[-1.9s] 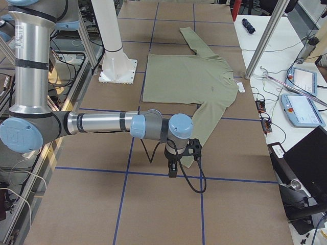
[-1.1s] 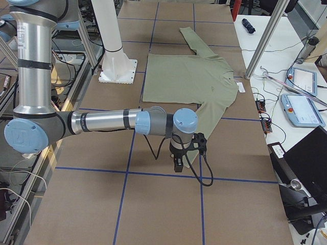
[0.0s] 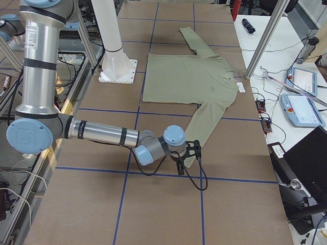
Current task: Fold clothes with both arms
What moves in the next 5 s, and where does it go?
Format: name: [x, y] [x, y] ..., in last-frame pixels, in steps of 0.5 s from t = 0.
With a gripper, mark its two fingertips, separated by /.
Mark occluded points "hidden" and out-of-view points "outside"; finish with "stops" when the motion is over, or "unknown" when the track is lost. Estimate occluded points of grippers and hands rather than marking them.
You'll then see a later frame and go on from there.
olive green long-sleeve shirt: [193, 84] [193, 84] [193, 84] [193, 84] [193, 84] [193, 84] [193, 84] [193, 83] [192, 81] [191, 78] [190, 77]
robot's right gripper: [180, 155]/[182, 171] [182, 152]/[183, 167] [182, 154]/[183, 169] [182, 153]/[183, 167] [182, 156]/[182, 166] [182, 159]/[183, 161] [184, 153]/[184, 154] [194, 131]/[194, 131] [212, 97]/[212, 98] [215, 70]/[215, 71] [204, 53]/[204, 54]

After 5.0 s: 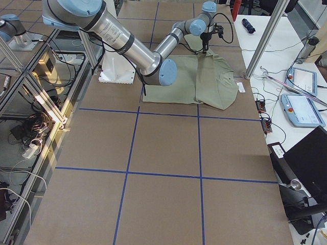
robot's left gripper: outside outside outside outside outside [193, 2]/[192, 6] [187, 17]/[188, 21] [186, 22]/[187, 27] [185, 24]/[186, 29] stops
robot's right gripper: [204, 53]/[204, 54] [197, 55]/[197, 55] [198, 53]/[198, 53] [198, 44]/[199, 49] [197, 44]/[197, 53] [197, 60]/[196, 68] [199, 82]/[198, 91] [195, 98]/[196, 109] [193, 106]/[194, 117] stops

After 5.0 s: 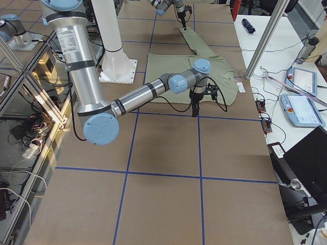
robot's left gripper: [184, 26]/[185, 31] [183, 27]/[184, 31] [184, 28]/[184, 31] [185, 30]/[185, 30] [185, 30]/[185, 30] [195, 33]/[195, 33] [205, 34]/[205, 35] [200, 56]/[200, 56] [196, 71]/[196, 71] [187, 80]/[187, 82] [187, 77]/[187, 82]
robot's right gripper: [193, 105]/[194, 116] [193, 105]/[194, 116] [193, 104]/[194, 116] [193, 104]/[194, 116] [193, 106]/[194, 118] [189, 112]/[189, 125] [184, 122]/[183, 135] [183, 124]/[183, 137] [184, 124]/[183, 137] [185, 122]/[184, 135] [186, 119]/[185, 132]

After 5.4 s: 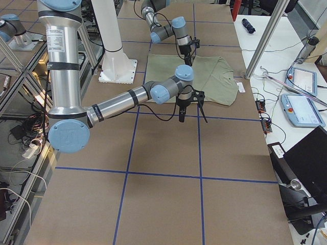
robot's left gripper: [190, 63]/[189, 68] [184, 41]/[181, 46] [181, 37]/[177, 42] [181, 37]/[177, 42] [180, 37]/[177, 42] [180, 37]/[177, 42] [180, 38]/[177, 43] [172, 43]/[170, 48] [154, 51]/[154, 56] [151, 52]/[151, 57] [151, 53]/[151, 58]
robot's right gripper: [182, 106]/[180, 119] [164, 93]/[160, 103] [148, 91]/[145, 100] [145, 94]/[142, 103] [146, 97]/[143, 105] [145, 98]/[144, 103] [145, 99]/[145, 99] [146, 95]/[146, 95] [149, 92]/[149, 93] stops

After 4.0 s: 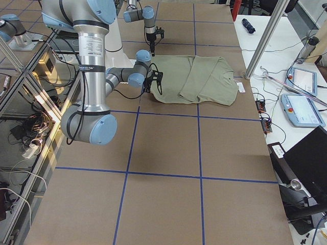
olive green long-sleeve shirt: [191, 80] [191, 80] [191, 80] [191, 80] [191, 79] [191, 79] [184, 77] [176, 76] [175, 76] [181, 77] [185, 77]
robot's left gripper: [154, 51]/[154, 56] [151, 52]/[151, 57] [151, 53]/[151, 58] [151, 54]/[150, 58] [150, 56]/[150, 58] [150, 54]/[150, 54] [147, 46]/[147, 46] [134, 36]/[134, 36] [140, 34]/[140, 34] [164, 33]/[164, 33] [181, 36]/[181, 36]
robot's right gripper: [149, 92]/[149, 93] [150, 92]/[150, 92] [150, 92]/[150, 92] [150, 92]/[150, 93] [151, 92]/[151, 93] [151, 91]/[151, 92] [144, 86]/[144, 86] [129, 75]/[129, 76] [142, 74]/[142, 75] [165, 76]/[165, 77] [185, 76]/[185, 77]

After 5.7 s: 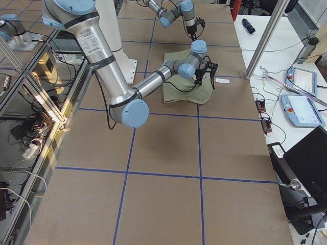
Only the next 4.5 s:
olive green long-sleeve shirt: [188, 78] [189, 78] [189, 79] [190, 79] [190, 79] [190, 79] [190, 79] [189, 79] [188, 80] [171, 87]
robot's left gripper: [195, 47]/[195, 47] [201, 48]/[201, 48] [203, 49]/[203, 49] [203, 49]/[203, 49] [202, 47]/[203, 50] [200, 43]/[202, 47] [198, 41]/[200, 45] stops
robot's right gripper: [200, 83]/[200, 84] [202, 87]/[202, 88] [208, 87]/[208, 88] [209, 88]/[209, 89] [209, 84]/[206, 90] [192, 82]/[188, 93] [176, 93]/[172, 103] [173, 98]/[171, 102] [165, 100]/[165, 100] [141, 100]/[141, 100]

